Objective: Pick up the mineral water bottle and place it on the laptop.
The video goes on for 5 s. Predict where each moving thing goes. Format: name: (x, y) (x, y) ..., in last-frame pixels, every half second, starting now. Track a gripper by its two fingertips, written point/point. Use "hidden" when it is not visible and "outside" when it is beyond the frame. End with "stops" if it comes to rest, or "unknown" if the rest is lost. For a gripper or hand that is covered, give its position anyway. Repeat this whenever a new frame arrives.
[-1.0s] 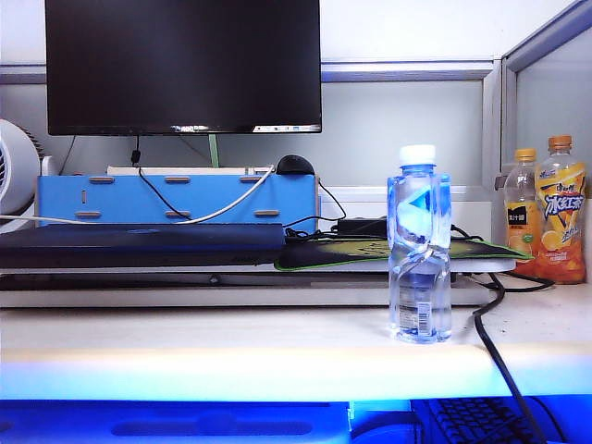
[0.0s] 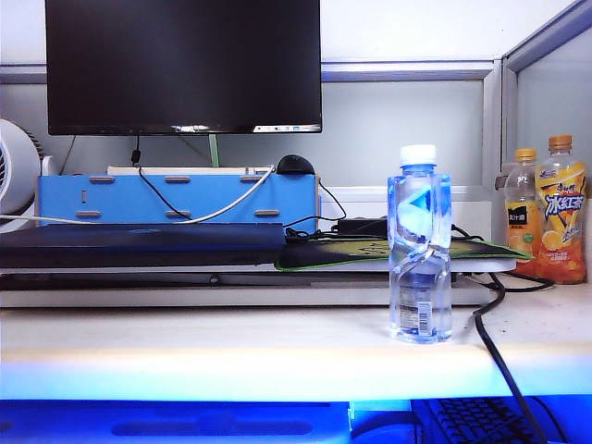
clear mineral water bottle with white cap: (420, 245) (420, 245) (420, 245) (420, 245) (420, 245) (420, 245) (420, 245) (419, 244) (368, 144) (285, 69) (188, 113)
robot's right gripper: outside (590, 54)/outside (466, 65)/(470, 84) (450, 176)/(509, 196) (421, 216)/(480, 223) (394, 230)/(451, 236) (371, 226)/(425, 232) (364, 241)/(409, 246) (343, 121)/(363, 127) (243, 61)/(263, 70) (155, 106)/(178, 111)

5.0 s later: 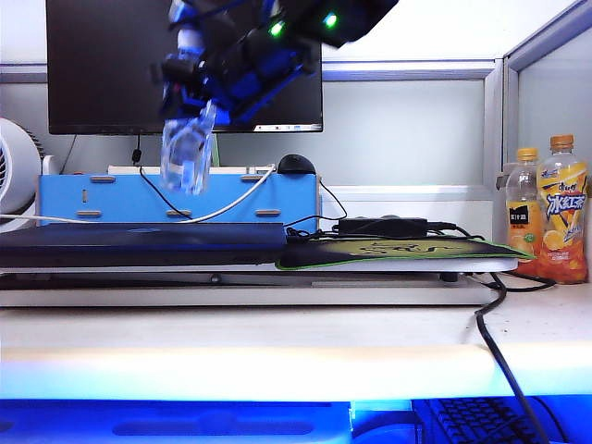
clear mineral water bottle with white cap: (188, 113) (195, 155) (195, 160) stops
robot's right gripper: (155, 106)/(178, 111) (159, 154)/(183, 155) (140, 140)/(197, 145) (146, 36)/(199, 48) outside outside outside outside outside outside outside

